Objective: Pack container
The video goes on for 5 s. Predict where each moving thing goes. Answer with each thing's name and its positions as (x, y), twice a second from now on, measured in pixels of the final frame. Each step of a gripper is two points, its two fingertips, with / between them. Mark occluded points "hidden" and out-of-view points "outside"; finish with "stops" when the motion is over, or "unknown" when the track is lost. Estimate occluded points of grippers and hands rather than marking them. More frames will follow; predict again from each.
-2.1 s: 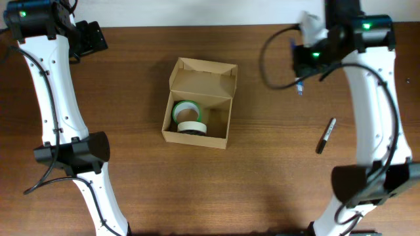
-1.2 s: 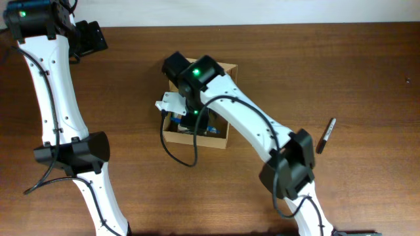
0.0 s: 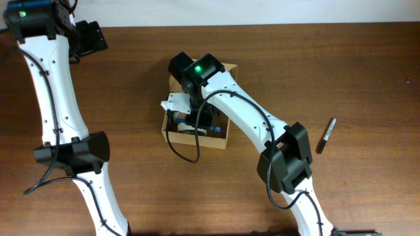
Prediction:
blue pen: (199, 125) (195, 130) (194, 135) (190, 137) stops
black and grey marker: (326, 136) (326, 136) (326, 136) (326, 136) (326, 136) (326, 136) (326, 136) (326, 136) (326, 136) (323, 107) (318, 59)
robot's right gripper: (199, 126)/(199, 125) (194, 131)/(195, 130) (197, 141)/(199, 133) (199, 140)/(202, 128) (257, 77)/(274, 59) (329, 99)/(346, 104) (318, 120)/(333, 128) (317, 131)/(331, 140) (319, 137)/(326, 142) (321, 132)/(321, 132) (312, 66)/(312, 66)

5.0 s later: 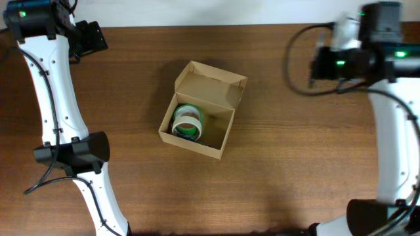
black and grey marker: (318, 59) hidden hidden (196, 134) (197, 137) (197, 139) (196, 140) (196, 140) (196, 140) (198, 137) (198, 135)
cardboard box with lid: (203, 110) (203, 110) (203, 110) (203, 110) (203, 110) (203, 110) (203, 110) (203, 110) (203, 110) (197, 106) (196, 105)
robot's left gripper: (63, 59)/(100, 46) (63, 59)/(100, 46) (63, 59)/(100, 46) (63, 59)/(100, 46) (63, 59)/(100, 46) (62, 53)/(98, 39) (69, 40)/(104, 26) (105, 51)/(105, 51) (133, 80)/(133, 80) (137, 80)/(139, 80) (148, 72)/(148, 72)
robot's right gripper: (312, 66)/(312, 66) (218, 102)/(218, 102) (199, 129)/(199, 129) (199, 135)/(199, 135) (199, 141)/(202, 135) (193, 111)/(199, 101) (279, 48)/(293, 45) (298, 89)/(298, 89) (249, 95)/(249, 95) (231, 83)/(231, 83) (247, 84)/(247, 84)

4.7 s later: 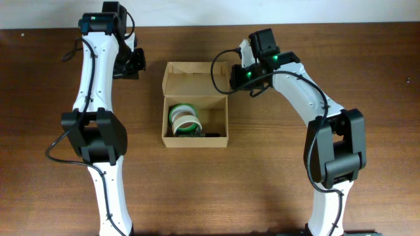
cardboard box with lid: (196, 105) (196, 105) (196, 105) (196, 104) (195, 100) (195, 96) (195, 101) (195, 113) (195, 119) stops
robot's left gripper: (138, 77)/(138, 77) (155, 79)/(155, 79) (166, 78)/(166, 78) (171, 75)/(171, 75) (172, 71)/(172, 71) (168, 47)/(168, 47) (176, 53)/(176, 53) (183, 56)/(183, 56) (179, 47)/(179, 47) (166, 90)/(166, 90) (174, 122)/(174, 122)
robot's right gripper: (231, 82)/(231, 82) (253, 84)/(253, 84) (240, 85)/(240, 85) (233, 84)/(233, 84) (221, 79)/(221, 79) (219, 70)/(219, 70) (220, 63)/(220, 63) (223, 80)/(223, 80) (223, 97)/(223, 97) (228, 111)/(228, 111) (231, 112)/(231, 112)

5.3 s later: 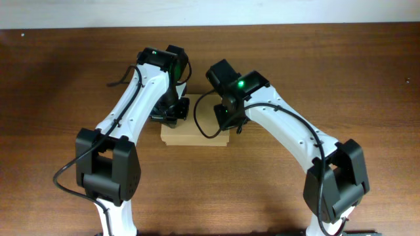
robot's left gripper: (174, 127)/(174, 127) (174, 128)/(174, 128) (174, 128)/(174, 128) (174, 128)/(174, 128) (172, 119)/(172, 119) (107, 45)/(108, 44) (36, 46)/(75, 34) (33, 47)/(78, 33) stops
robot's right gripper: (232, 122)/(232, 122) (233, 126)/(233, 126) (228, 111)/(228, 111) (226, 121)/(226, 121) (229, 108)/(229, 108) (298, 41)/(298, 41) (334, 34)/(369, 42) (330, 33)/(370, 43) (330, 34)/(370, 43) (351, 28)/(398, 40) (330, 118)/(370, 125)

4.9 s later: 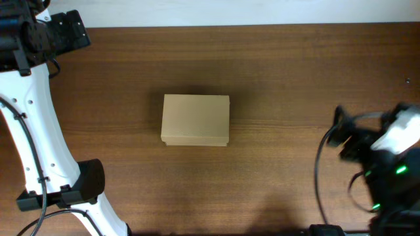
robot's left gripper: (33, 47)/(77, 33) (33, 47)/(78, 33) (33, 47)/(78, 33) (33, 47)/(78, 33) (33, 47)/(78, 33) (44, 86)/(95, 74) (25, 82)/(76, 67) (57, 137)/(98, 126) (63, 146)/(102, 136) (90, 152)/(124, 141) (91, 153)/(125, 142)
robot's right gripper: (337, 108)/(379, 116) (311, 140)/(344, 145) (305, 142)/(337, 146) stops

